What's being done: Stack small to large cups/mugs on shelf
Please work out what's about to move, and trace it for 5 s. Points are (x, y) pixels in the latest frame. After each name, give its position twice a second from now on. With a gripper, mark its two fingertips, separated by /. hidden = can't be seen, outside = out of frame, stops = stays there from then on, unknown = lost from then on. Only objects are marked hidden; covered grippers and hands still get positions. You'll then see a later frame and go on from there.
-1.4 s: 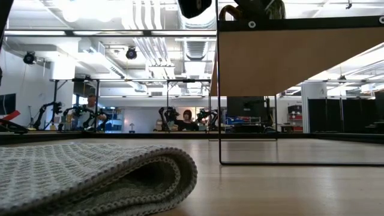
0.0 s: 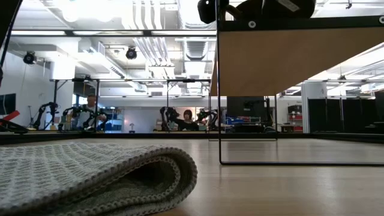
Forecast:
dark metal cup: (288, 1) (291, 2) (294, 2) stops

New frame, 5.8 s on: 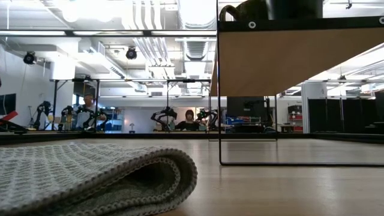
robot's left gripper: outside outside outside (79, 2)/(79, 2) (80, 13)/(80, 13) (87, 26)/(87, 26) (93, 41)/(93, 41) (94, 52)/(94, 52) stops
robot's right gripper: outside outside outside outside (315, 15)/(313, 18) (312, 24)/(310, 27) stops

